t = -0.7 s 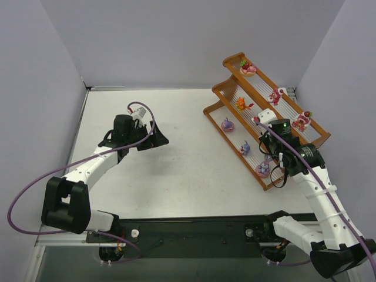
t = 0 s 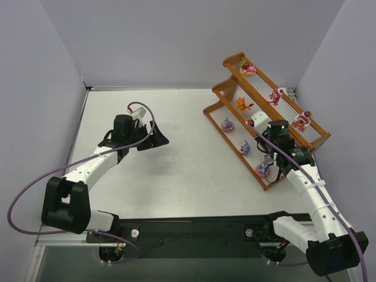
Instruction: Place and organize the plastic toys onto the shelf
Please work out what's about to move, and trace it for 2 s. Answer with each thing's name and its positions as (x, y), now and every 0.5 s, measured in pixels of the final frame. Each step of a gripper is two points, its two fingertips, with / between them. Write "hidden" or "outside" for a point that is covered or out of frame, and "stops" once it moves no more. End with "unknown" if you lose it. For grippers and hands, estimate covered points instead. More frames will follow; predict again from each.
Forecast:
robot's right gripper: (273, 141)/(273, 141) (274, 139)/(274, 138) (274, 141)/(276, 139) (272, 142)/(279, 139) (265, 142)/(272, 138)

